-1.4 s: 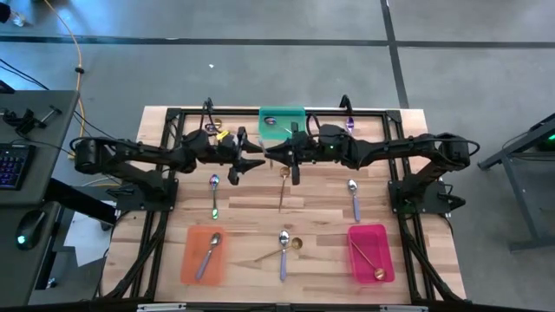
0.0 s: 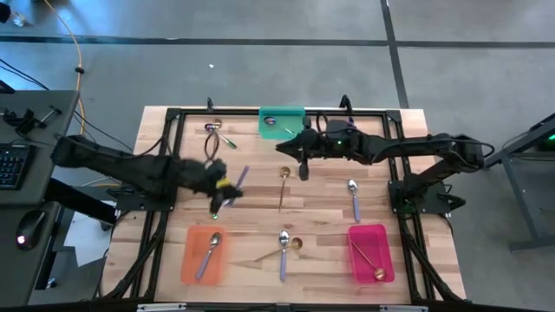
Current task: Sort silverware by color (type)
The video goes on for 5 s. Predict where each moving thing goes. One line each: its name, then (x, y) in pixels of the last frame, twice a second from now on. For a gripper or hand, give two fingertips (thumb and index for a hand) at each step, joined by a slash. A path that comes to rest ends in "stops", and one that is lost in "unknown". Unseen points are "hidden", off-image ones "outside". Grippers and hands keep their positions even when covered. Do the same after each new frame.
silver spoon with lavender handle: (237, 186) (223, 213) (209, 239) (204, 256) stops
robot's left gripper: (242, 195)/(242, 195) (210, 249)/(210, 249) (204, 257)/(205, 257) (199, 253)/(202, 257) (213, 199)/(213, 199) (219, 167)/(219, 167) (226, 144)/(226, 144) (222, 137)/(222, 139) (225, 132)/(223, 139) (223, 140)/(223, 142) (226, 141)/(224, 147)
robot's right gripper: (277, 148)/(277, 147) (272, 156)/(272, 156) (273, 157)/(273, 157) (273, 157)/(273, 157) (264, 164)/(264, 164) (263, 154)/(263, 154) (268, 150)/(268, 150) (292, 142)/(292, 142) stops

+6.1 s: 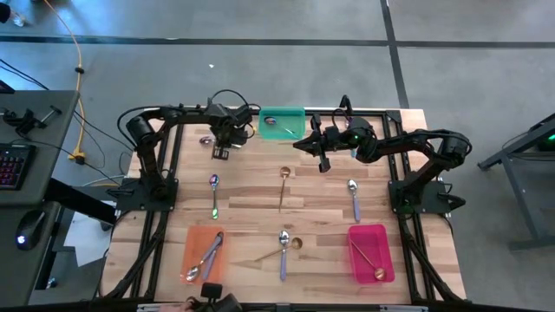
iridescent rainbow spoon: (219, 142) (234, 121) (259, 111) hidden hidden (281, 125) stops
human hand: (185, 310)/(192, 303) (187, 310)/(193, 306) (218, 310)/(224, 301) (241, 305)/(251, 293) (246, 300)/(256, 287) (245, 305)/(254, 294) outside outside outside outside outside
robot's left gripper: (224, 142)/(224, 143) (230, 134)/(230, 135) (261, 111)/(261, 111) (284, 112)/(284, 112) (282, 115)/(282, 117) (284, 116)/(284, 116) (281, 127)/(281, 127) (263, 146)/(263, 146) (261, 151)/(261, 151) (262, 154)/(262, 154) (262, 156)/(262, 156)
robot's right gripper: (294, 145)/(294, 145) (294, 145)/(294, 145) (294, 145)/(294, 145) (294, 146)/(294, 146) (294, 146)/(294, 146) (293, 147)/(293, 147) (288, 146)/(288, 146) (288, 182)/(288, 181) (292, 234)/(293, 225) (288, 248)/(289, 240) (290, 249)/(291, 244)

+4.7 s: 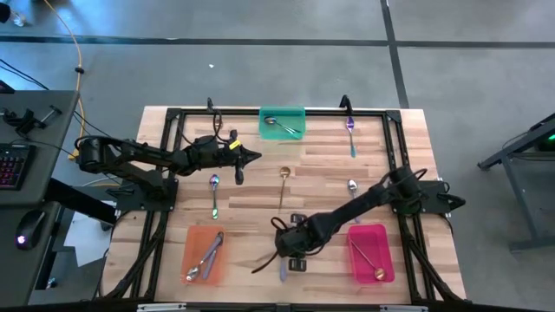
gold spoon: (281, 250) (282, 249) hidden (368, 253) (368, 254) stops
silver spoon with lavender handle: (355, 200) (355, 200) (355, 200) (355, 200) (355, 200) (355, 200) (355, 200) (347, 196) (338, 191) (325, 186) (308, 180)
robot's left gripper: (262, 155)/(262, 155) (262, 156)/(262, 156) (261, 157)/(261, 157) (260, 157)/(260, 157) (260, 157)/(260, 157) (261, 160)/(261, 160) (261, 163)/(261, 163) (261, 163)/(261, 163) (260, 164)/(260, 164) (253, 176)/(253, 176) (266, 177)/(265, 184)
robot's right gripper: (289, 250)/(289, 243) (292, 246)/(292, 245) (305, 250)/(305, 250) (365, 254)/(365, 254) (376, 262)/(376, 262) (367, 252)/(372, 249) (346, 198)/(349, 196) (349, 191)/(355, 189) (351, 190)/(352, 190) (307, 175)/(307, 175) (296, 170)/(296, 170)

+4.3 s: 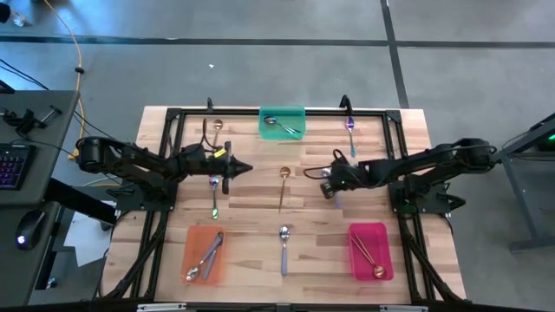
silver spoon with lavender handle: (332, 188) (315, 182) (297, 177) (289, 189) (287, 192) (287, 192) (285, 186) (289, 192) (277, 205) stops
robot's left gripper: (253, 168)/(253, 168) (258, 178)/(257, 182) (274, 177)/(273, 187) (271, 182)/(270, 187) (263, 193)/(263, 193) (252, 194)/(252, 194) (252, 194)/(252, 194) (252, 193)/(252, 195) (252, 191)/(251, 197) stops
robot's right gripper: (328, 182)/(328, 182) (297, 169)/(297, 169) (297, 175)/(297, 175) (306, 183)/(307, 182) (290, 196)/(291, 186) (289, 193)/(288, 187) (292, 196)/(292, 191) (291, 199)/(291, 198) (275, 208)/(275, 208) (280, 198)/(280, 198) (271, 204)/(274, 198)

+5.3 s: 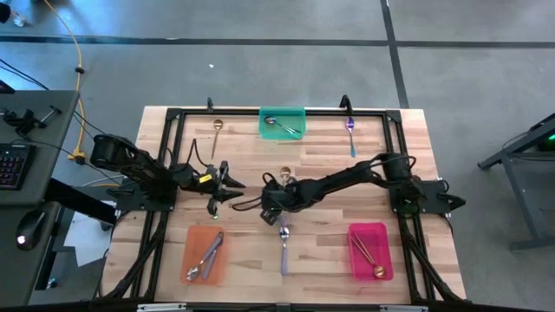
robot's left gripper: (246, 188)/(244, 194) (246, 188)/(244, 194) (246, 189)/(245, 195) (247, 195)/(247, 201) (248, 199)/(250, 204) (251, 199)/(254, 203) (250, 202)/(252, 206) (250, 204)/(252, 210) (251, 204)/(252, 208) (254, 200)/(254, 200) (253, 195)/(253, 195)
robot's right gripper: (269, 203)/(273, 198) (267, 203)/(268, 202) (263, 207)/(263, 207) (264, 209)/(264, 209) (272, 213)/(272, 213) (272, 214)/(272, 214) (272, 214)/(272, 214) (282, 217)/(282, 217) (281, 217)/(281, 217) (280, 219)/(280, 219) (287, 212)/(287, 212)

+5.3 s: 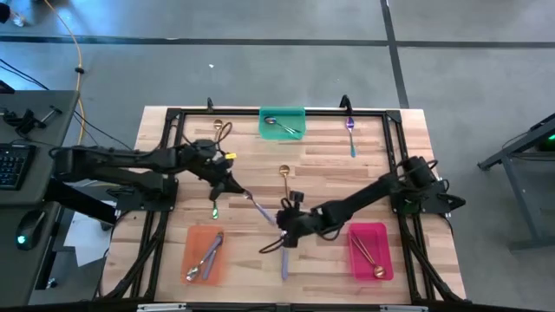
silver spoon with lavender handle: (262, 210) (242, 222) (224, 241) (204, 261) (174, 283) (175, 288) (199, 262) (206, 257) (199, 256) stops
robot's left gripper: (243, 192)/(243, 192) (227, 200)/(227, 200) (213, 214)/(213, 214) (200, 233)/(200, 233) (171, 252)/(171, 252) (176, 260)/(176, 260) (199, 227)/(199, 227) (206, 227)/(205, 229) (224, 235)/(223, 236) (242, 224)/(242, 224) (243, 195)/(243, 195)
robot's right gripper: (276, 216)/(276, 216) (276, 207)/(276, 207) (276, 204)/(276, 204) (273, 197)/(273, 197) (273, 198)/(273, 198) (273, 199)/(273, 199) (274, 199)/(274, 199) (274, 200)/(274, 200) (279, 194)/(279, 194) (328, 155)/(334, 151) (349, 135)/(357, 134)

